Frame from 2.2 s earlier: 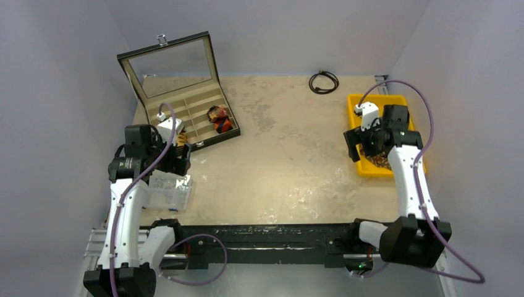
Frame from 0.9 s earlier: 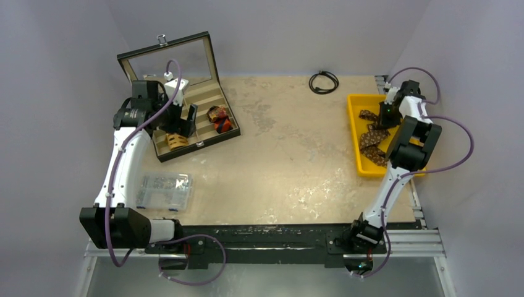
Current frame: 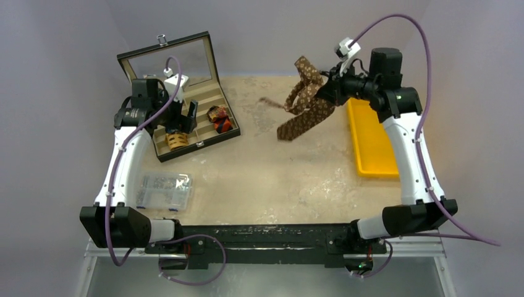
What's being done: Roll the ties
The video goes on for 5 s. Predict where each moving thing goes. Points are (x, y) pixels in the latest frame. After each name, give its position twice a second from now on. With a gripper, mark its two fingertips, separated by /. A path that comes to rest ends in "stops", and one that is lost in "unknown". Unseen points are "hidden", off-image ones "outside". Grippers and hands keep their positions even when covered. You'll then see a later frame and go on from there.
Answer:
brown patterned tie: (305, 102) (300, 168) (300, 168) (300, 168) (300, 168) (300, 168) (300, 168) (300, 166) (296, 162) (288, 157) (275, 150)
yellow plastic bin: (384, 135) (384, 135) (383, 130) (381, 116) (379, 103) stops
robot's left gripper: (173, 117)/(196, 124) (177, 119)/(199, 129) (183, 124)/(203, 136) (198, 124)/(215, 140) (264, 140)/(267, 158) (279, 188)/(268, 205) (282, 195)/(275, 205) (279, 171)/(279, 171) (249, 137)/(249, 137) (248, 139)/(248, 139) (232, 126)/(232, 126)
robot's right gripper: (317, 91)/(317, 91) (330, 138)/(343, 130) (372, 191)/(383, 187) (372, 158)/(385, 154) (352, 139)/(368, 134) (345, 157)/(359, 154) (345, 160)/(359, 157) (328, 170)/(340, 161) (304, 205)/(305, 188) (312, 218)/(307, 206) (299, 163)/(299, 163)

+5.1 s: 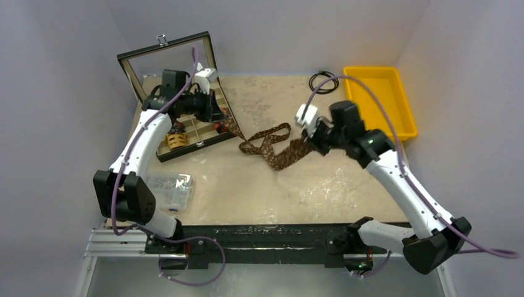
brown patterned tie: (273, 148) (270, 158) (259, 169) (246, 169) (252, 167) (269, 168) (285, 168) (293, 170) stops
robot's left gripper: (225, 118)/(225, 118) (117, 83)/(117, 83) (73, 77)/(73, 77) (64, 67)/(64, 67) (103, 62)/(103, 62) (186, 76)/(186, 76) (256, 110)/(256, 110) (248, 131)/(251, 141) (230, 174)/(228, 184) (221, 158)/(223, 166) (219, 152)/(221, 160)
robot's right gripper: (305, 144)/(305, 144) (390, 126)/(390, 126) (396, 143)/(396, 143) (375, 162)/(377, 162) (374, 156)/(394, 156) (358, 141)/(376, 139) (344, 140)/(361, 136) (343, 153)/(357, 148) (308, 175)/(313, 166) (297, 189)/(297, 180) (296, 185)/(296, 185)

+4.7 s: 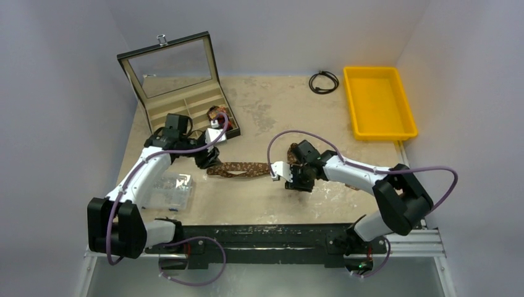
robot's left gripper: (219, 154)/(222, 163) (219, 152)/(221, 161) (235, 171)/(233, 181) (231, 179)/(231, 179) (215, 172)/(215, 172) (215, 164)/(215, 164) (214, 165)/(214, 165) (214, 165)/(214, 165) (208, 157)/(208, 158) (217, 150)/(215, 161) (279, 162)/(279, 176)
robot's right gripper: (298, 190)/(298, 184) (296, 179)/(296, 179) (304, 141)/(304, 141) (326, 135)/(326, 135) (338, 163)/(338, 163) (334, 176)/(341, 166) (334, 196)/(335, 187) (331, 187)/(331, 187) (322, 186)/(322, 186) (314, 184)/(314, 184) (301, 175)/(301, 175)

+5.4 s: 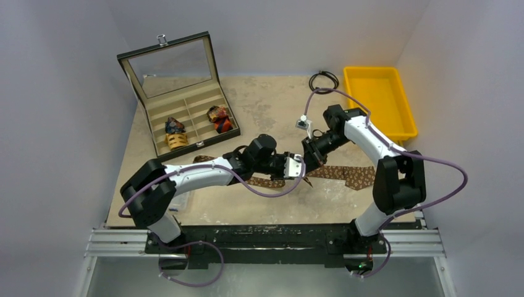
robot's left gripper: (296, 168)/(296, 174) (290, 158)/(290, 158) (293, 148)/(293, 148) (291, 148)/(291, 148) (290, 148)/(290, 148) (265, 134)/(267, 142) (231, 173)/(231, 187) (240, 161)/(244, 177) (250, 148)/(262, 165) (242, 161)/(242, 161) (203, 158)/(203, 158)
robot's right gripper: (299, 174)/(299, 174) (303, 151)/(311, 142) (293, 146)/(301, 130) (293, 138)/(303, 127) (288, 141)/(289, 137) (288, 130)/(288, 130) (287, 117)/(287, 117) (287, 114)/(287, 114) (287, 111)/(287, 111) (297, 100)/(297, 100) (305, 147)/(305, 147)

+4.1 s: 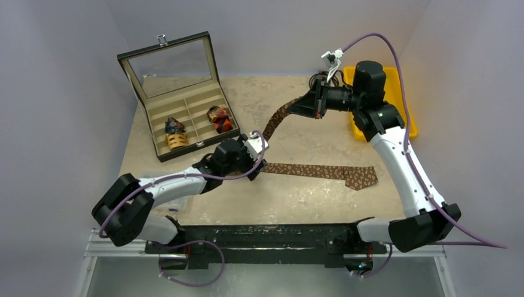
brown patterned tie: (287, 166) (286, 166) (285, 167) (287, 171) (287, 171) (287, 171) (288, 171) (296, 171) stops
robot's left gripper: (252, 151)/(263, 166) (231, 159)/(231, 159) (204, 157)/(204, 157) (210, 142)/(209, 152) (231, 107)/(241, 128) (268, 150)/(278, 166) (277, 160)/(284, 173) (283, 169)/(288, 178) (275, 174)/(278, 185) (266, 178)/(265, 191) (265, 179)/(265, 187)
robot's right gripper: (287, 109)/(287, 109) (302, 99)/(302, 99) (306, 153)/(306, 153) (310, 166)/(317, 165) (344, 177)/(350, 174) (351, 191)/(358, 187) (360, 181)/(360, 181) (390, 157)/(407, 152) (334, 156)/(340, 144) (315, 162)/(315, 148) (316, 163)/(317, 156)

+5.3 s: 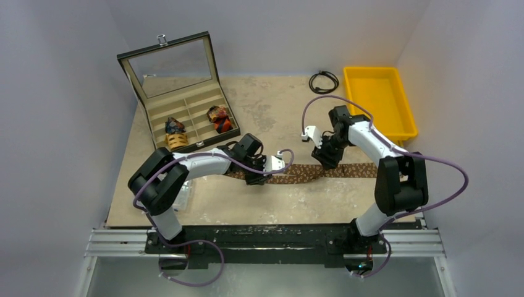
robot's left gripper: (264, 180)/(264, 184) (264, 181)/(264, 183) (258, 163)/(260, 164) (258, 164)/(260, 166) (256, 167)/(258, 172) (264, 184)/(263, 191) (267, 176)/(267, 183) (267, 182)/(267, 182) (268, 159)/(268, 159) stops
robot's right gripper: (325, 169)/(327, 161) (341, 174)/(344, 168) (325, 182)/(326, 177) (325, 186)/(326, 181) (325, 179)/(325, 179) (326, 177)/(326, 177) (326, 176)/(326, 176) (325, 174)/(325, 174) (320, 163)/(320, 163) (324, 165)/(324, 165) (327, 171)/(327, 171)

